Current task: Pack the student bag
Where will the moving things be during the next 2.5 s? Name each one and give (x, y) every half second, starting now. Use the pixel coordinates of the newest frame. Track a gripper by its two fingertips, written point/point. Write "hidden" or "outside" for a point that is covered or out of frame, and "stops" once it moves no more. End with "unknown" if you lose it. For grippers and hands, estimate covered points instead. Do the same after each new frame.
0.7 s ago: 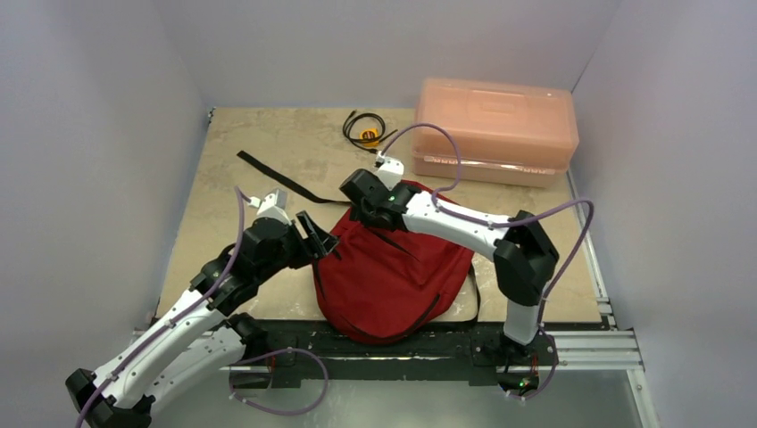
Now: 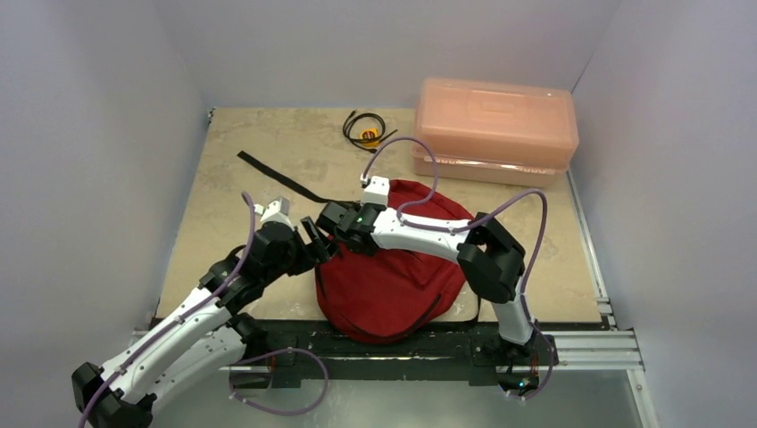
red backpack: (393, 262) (397, 261) (400, 261) (406, 263) stops
robot's left gripper: (314, 256)/(337, 246) (339, 248)/(366, 233) (355, 236)/(370, 227) (358, 233)/(365, 229) (326, 212)/(350, 205) (262, 189)/(290, 198)
robot's right gripper: (375, 225)/(375, 225) (376, 220)/(376, 220) (387, 225)/(387, 225) (444, 256)/(444, 256) (446, 236)/(481, 244) (513, 184)/(551, 185)

